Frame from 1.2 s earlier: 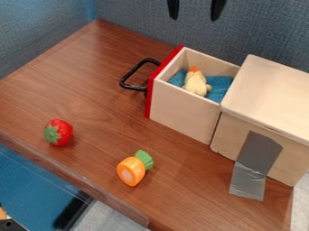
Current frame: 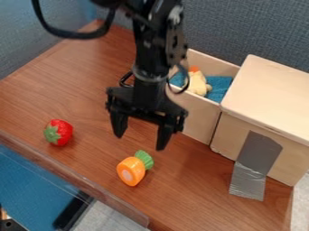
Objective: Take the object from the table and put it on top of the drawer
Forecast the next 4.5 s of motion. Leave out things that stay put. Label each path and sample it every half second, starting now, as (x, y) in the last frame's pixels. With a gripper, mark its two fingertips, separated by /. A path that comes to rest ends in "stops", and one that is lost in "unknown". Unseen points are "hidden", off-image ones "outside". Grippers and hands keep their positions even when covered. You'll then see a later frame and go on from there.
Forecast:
orange toy carrot: (135, 168) (135, 168) (135, 168) (137, 168) (145, 160) (172, 134) (237, 98) (266, 89) (258, 81) (255, 80)
black robot gripper: (119, 138)/(159, 150) (118, 142)/(159, 154) (119, 157)/(160, 168) (121, 168)/(160, 180) (127, 165)/(164, 176) (154, 141)/(189, 148) (218, 107)/(256, 112) (247, 99)/(285, 103) (239, 90)/(280, 95) (238, 78)/(281, 83)

